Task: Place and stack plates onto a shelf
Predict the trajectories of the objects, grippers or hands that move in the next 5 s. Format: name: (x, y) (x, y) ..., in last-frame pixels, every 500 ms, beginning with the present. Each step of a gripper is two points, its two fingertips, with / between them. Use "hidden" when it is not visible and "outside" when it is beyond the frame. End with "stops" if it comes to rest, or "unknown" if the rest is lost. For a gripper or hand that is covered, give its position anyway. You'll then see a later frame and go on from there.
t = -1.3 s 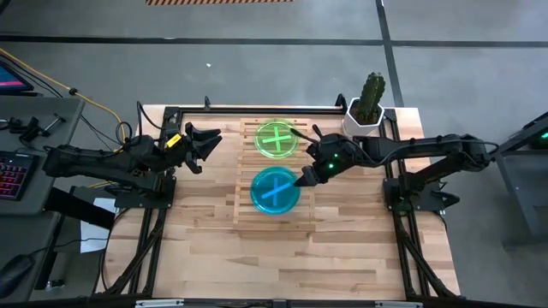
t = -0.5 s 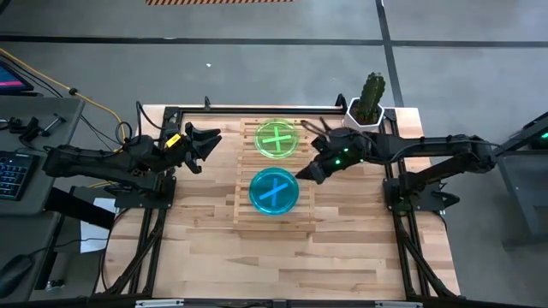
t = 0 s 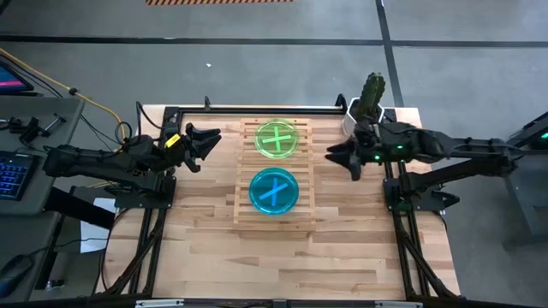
robot's left gripper: (220, 130)/(220, 135) (222, 138)/(220, 143) (222, 143)/(220, 148) (216, 160)/(216, 160) (209, 166)/(209, 166) (209, 162)/(209, 162) (210, 162)/(210, 162) (210, 162)/(210, 162) (211, 162)/(211, 162) (211, 163)/(211, 163) (216, 170)/(216, 170)
robot's right gripper: (325, 157)/(327, 151) (327, 149)/(329, 143) (327, 149)/(328, 143) (327, 149)/(328, 143) (327, 149)/(328, 143) (329, 152)/(330, 147) (347, 171)/(347, 171) (361, 171)/(361, 171) (352, 183)/(352, 183) (349, 192)/(349, 192) (347, 192)/(347, 192)

